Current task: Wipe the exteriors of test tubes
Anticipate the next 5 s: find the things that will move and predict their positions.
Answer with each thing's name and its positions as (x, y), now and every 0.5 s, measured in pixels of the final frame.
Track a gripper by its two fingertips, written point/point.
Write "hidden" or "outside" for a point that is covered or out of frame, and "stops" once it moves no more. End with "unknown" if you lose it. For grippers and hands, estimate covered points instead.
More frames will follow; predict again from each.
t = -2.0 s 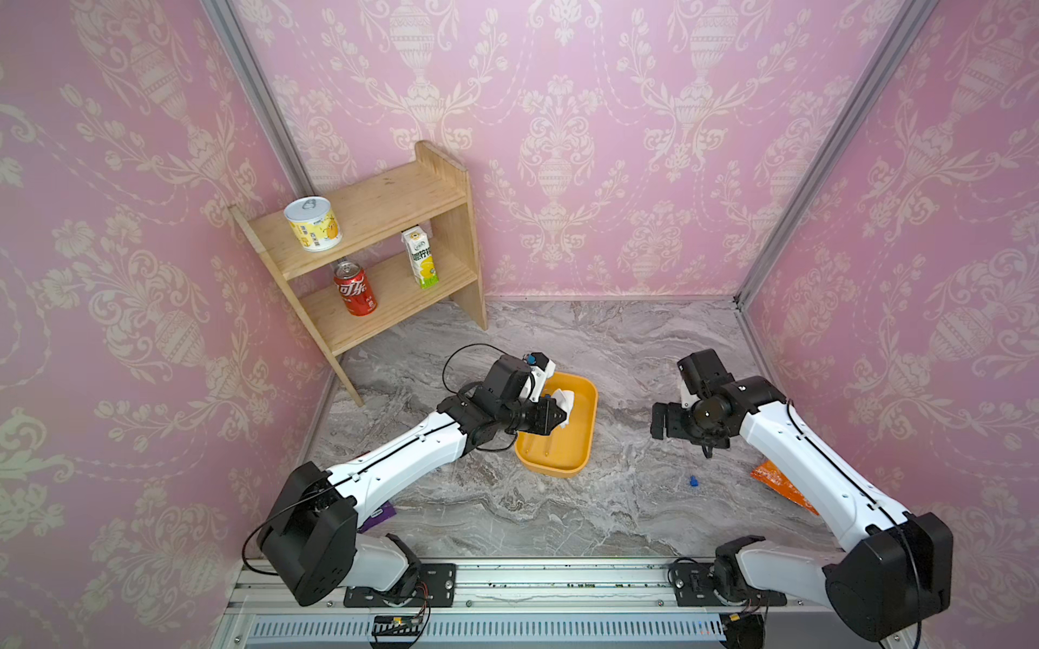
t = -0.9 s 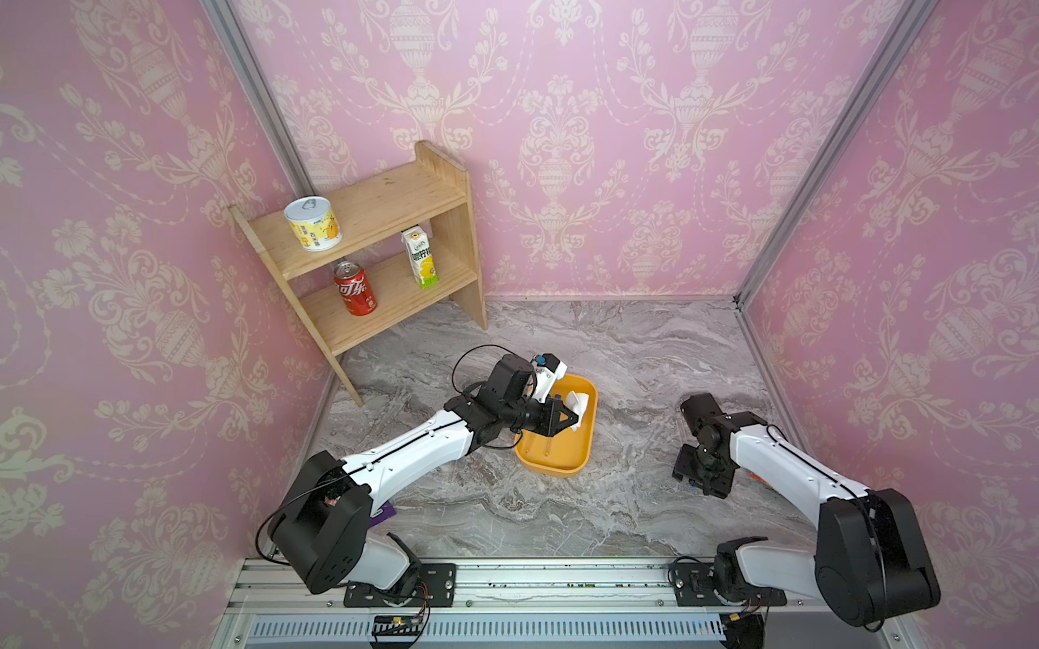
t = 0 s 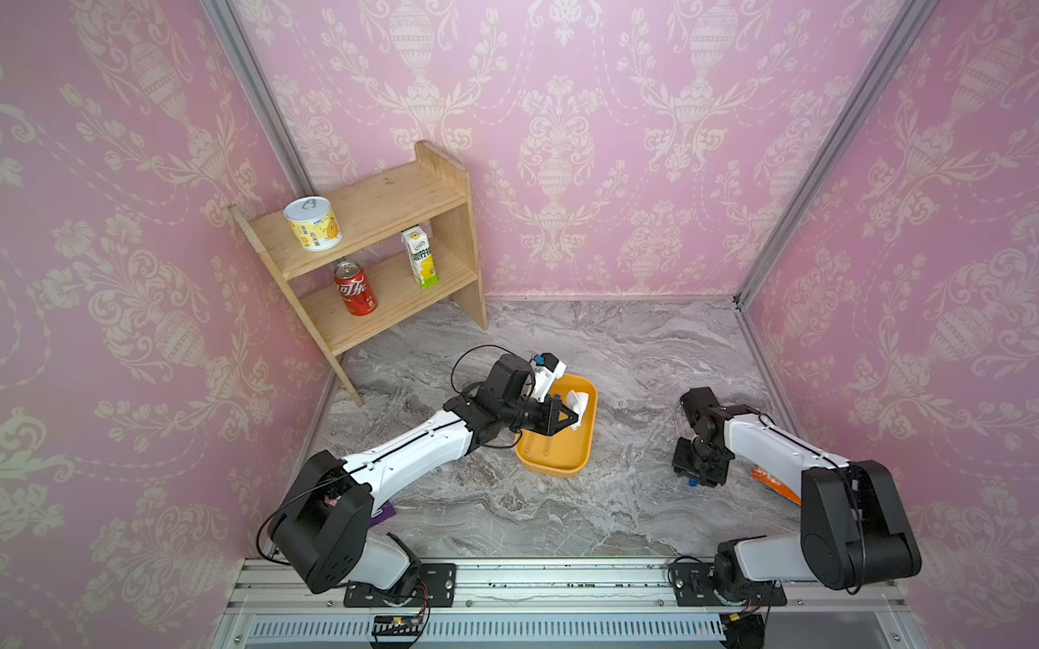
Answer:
white wipe: (576, 407) (576, 407) (576, 407) (576, 407) (576, 407) (576, 407) (579, 415) (586, 431) (591, 436) (596, 431) (596, 415)
blue-capped test tube: (690, 464) (685, 464) (675, 463) (670, 461) (670, 461) (663, 452) (642, 440) (616, 435) (605, 434) (608, 440) (611, 445)
robot's left gripper: (575, 418)/(577, 419) (575, 418)/(577, 418) (575, 418)/(577, 418) (575, 418)/(577, 418) (575, 418)/(577, 418) (575, 418)/(577, 418) (581, 425)/(583, 426) (584, 443)/(586, 444) (588, 452)/(590, 453) (592, 445)/(594, 447) (593, 423)/(596, 424)
robot's right gripper: (680, 474)/(696, 481) (676, 474)/(690, 479) (667, 476)/(678, 479) (667, 476)/(674, 478) (668, 476)/(674, 478) (666, 474)/(673, 475) (635, 459)/(641, 460) (606, 457)/(610, 458) (600, 457)/(603, 458) (604, 462)/(607, 463) (607, 467)/(611, 467)

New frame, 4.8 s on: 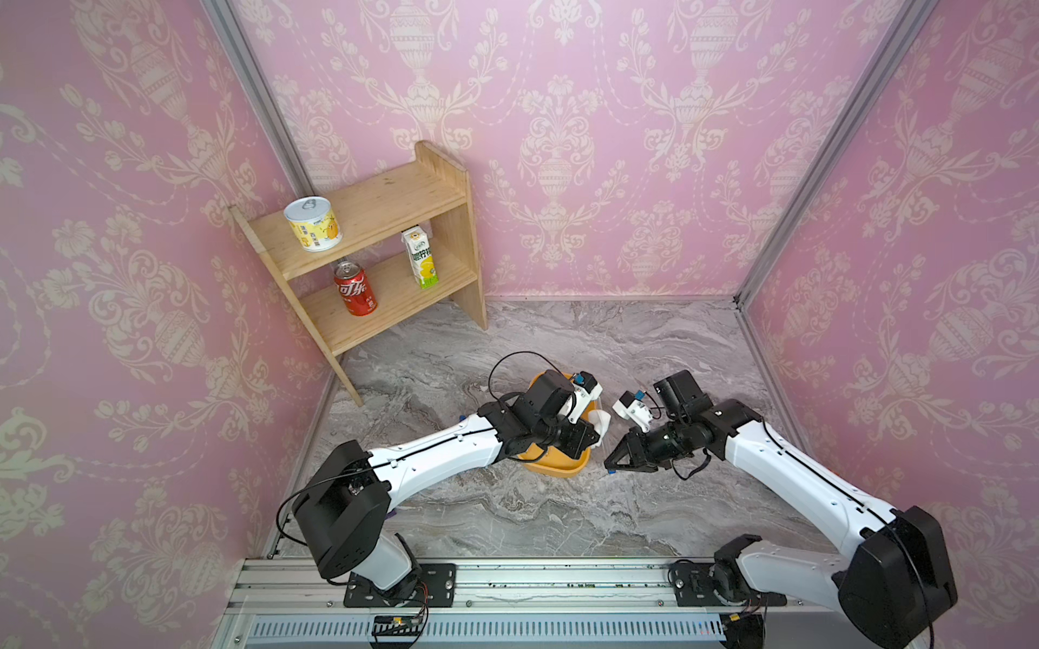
white wipe: (597, 425) (594, 404) (599, 421) (603, 435) (606, 437) (601, 417) (599, 402) (600, 406) (604, 415) (602, 395) (604, 405)
robot's left gripper: (595, 437)/(597, 439) (592, 416)/(594, 417) (595, 431)/(598, 432) (601, 452)/(603, 454) (603, 452)/(604, 454) (595, 423)/(597, 424) (595, 408)/(596, 409) (594, 416)/(595, 416) (603, 438)/(605, 439) (607, 457)/(609, 458) (602, 422)/(603, 423)

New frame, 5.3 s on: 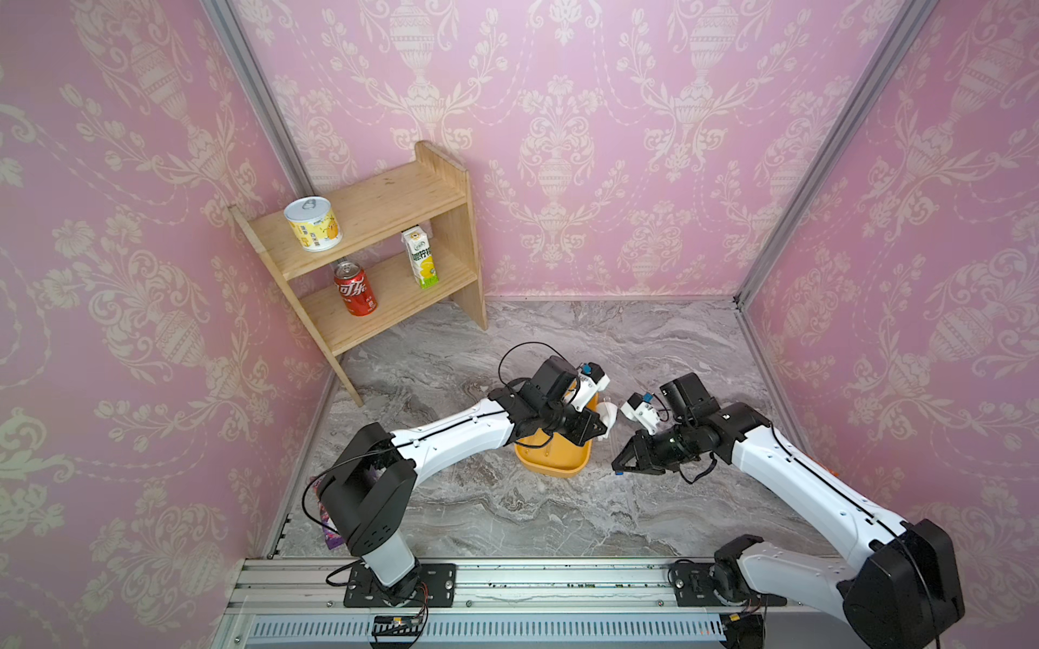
white wipe: (606, 417) (610, 434) (607, 436) (591, 404) (592, 414) (591, 417) (592, 427) (593, 439) (594, 451) (591, 439) (588, 423)
robot's left gripper: (602, 404)/(603, 405) (602, 426)/(603, 427) (607, 457)/(608, 458) (587, 412)/(588, 412) (589, 423)/(591, 424) (589, 426)/(590, 426) (584, 442)/(586, 443) (589, 455)/(590, 455) (592, 460)/(593, 461) (589, 453)/(590, 455) (587, 432)/(588, 433)

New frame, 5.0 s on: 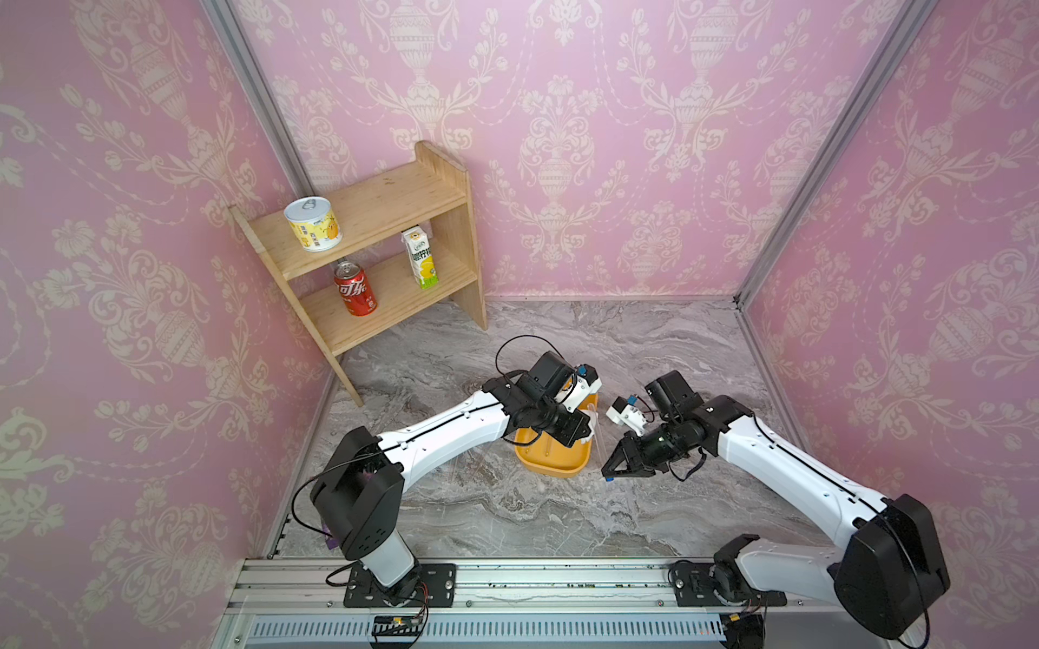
white wipe: (588, 423) (591, 416) (592, 435) (593, 453) (592, 438) (580, 406) (580, 405) (597, 431) (603, 443) (608, 451) (599, 434)
robot's left gripper: (587, 432)/(588, 433) (589, 425)/(590, 426) (592, 445)/(593, 446) (592, 463)/(593, 464) (590, 449)/(591, 450) (579, 412)/(580, 413) (577, 414)/(579, 415) (589, 449)/(591, 450) (599, 466)/(600, 467) (602, 464)/(603, 465) (596, 444)/(597, 445)

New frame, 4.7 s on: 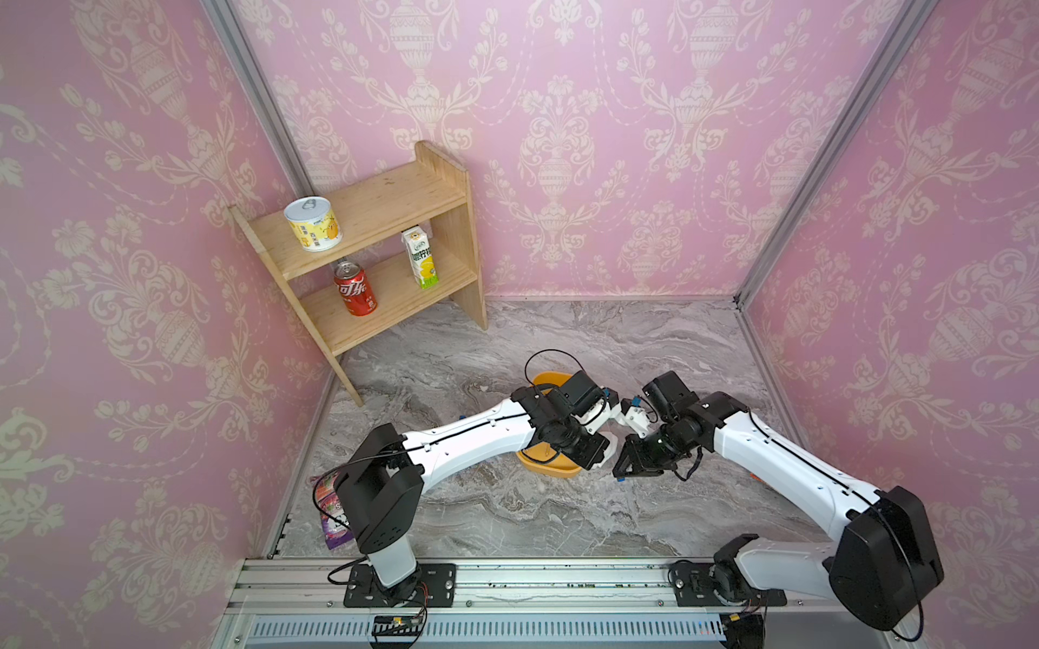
white wipe: (607, 448) (593, 424) (580, 401) (590, 426) (601, 451) (606, 456) (602, 436) (601, 373) (555, 380) (526, 404) (515, 414)
blue-capped test tube: (612, 448) (611, 448) (610, 448) (610, 447) (609, 446) (609, 446) (609, 446) (609, 446) (601, 436) (576, 427) (568, 425)
robot's left gripper: (599, 458)/(601, 459) (596, 434)/(598, 435) (573, 410)/(575, 411) (571, 435)/(572, 436) (592, 461)/(593, 462) (602, 467)/(603, 468) (599, 443)/(601, 444) (597, 384)/(598, 384) (556, 391)/(557, 391) (520, 426)/(522, 426) (514, 426)/(516, 426)
robot's right gripper: (615, 474)/(620, 474) (614, 474)/(618, 475) (614, 475)/(618, 475) (613, 473)/(618, 473) (611, 471)/(616, 471) (611, 471)/(616, 472) (611, 471)/(616, 471) (611, 471)/(615, 471) (600, 461)/(605, 461) (567, 435)/(572, 436) (564, 439)/(570, 441)

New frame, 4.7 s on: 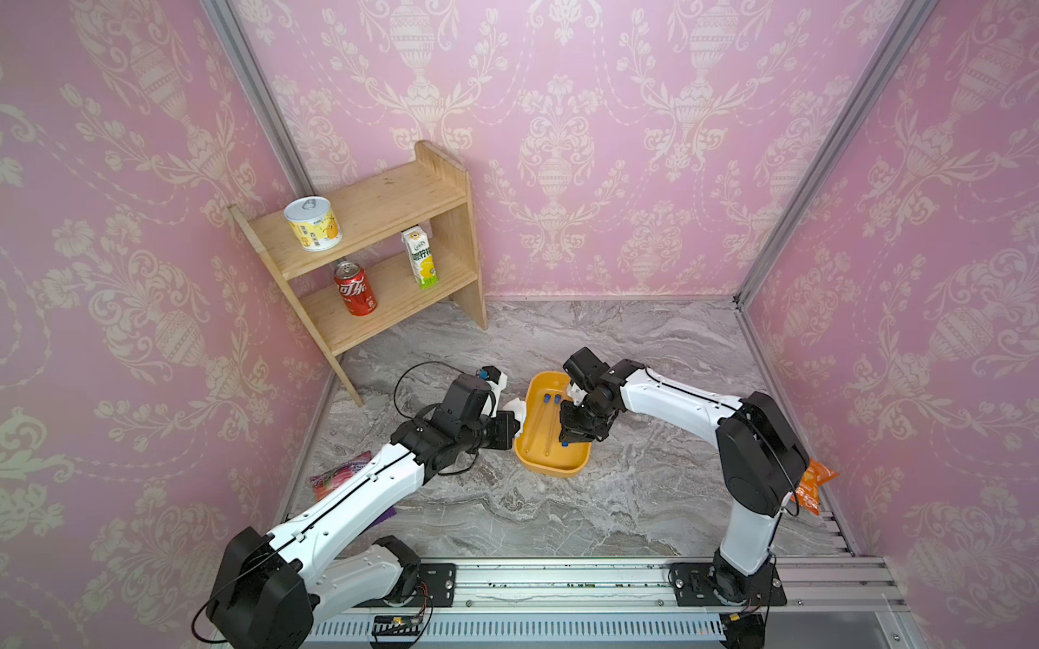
white wipe: (515, 414) (515, 415) (516, 416) (516, 417) (515, 416) (560, 427) (586, 434) (594, 435) (597, 436) (617, 443) (641, 448)
robot's left gripper: (517, 426)/(519, 426) (515, 427)/(517, 427) (516, 428)/(519, 428) (516, 428)/(519, 428) (515, 427)/(518, 427) (557, 442)/(560, 442) (584, 442)/(588, 443) (592, 444)/(595, 445) (595, 446)/(598, 447) (606, 454)/(610, 455) (637, 458)/(640, 460)
robot's right gripper: (561, 439)/(567, 440) (561, 441)/(566, 442) (565, 446)/(571, 447) (557, 444)/(575, 447) (547, 422)/(588, 428) (614, 428)/(653, 439) (605, 431)/(628, 442) (599, 429)/(613, 436) (597, 432)/(609, 438) (620, 428)/(636, 436) (671, 434)/(685, 447)

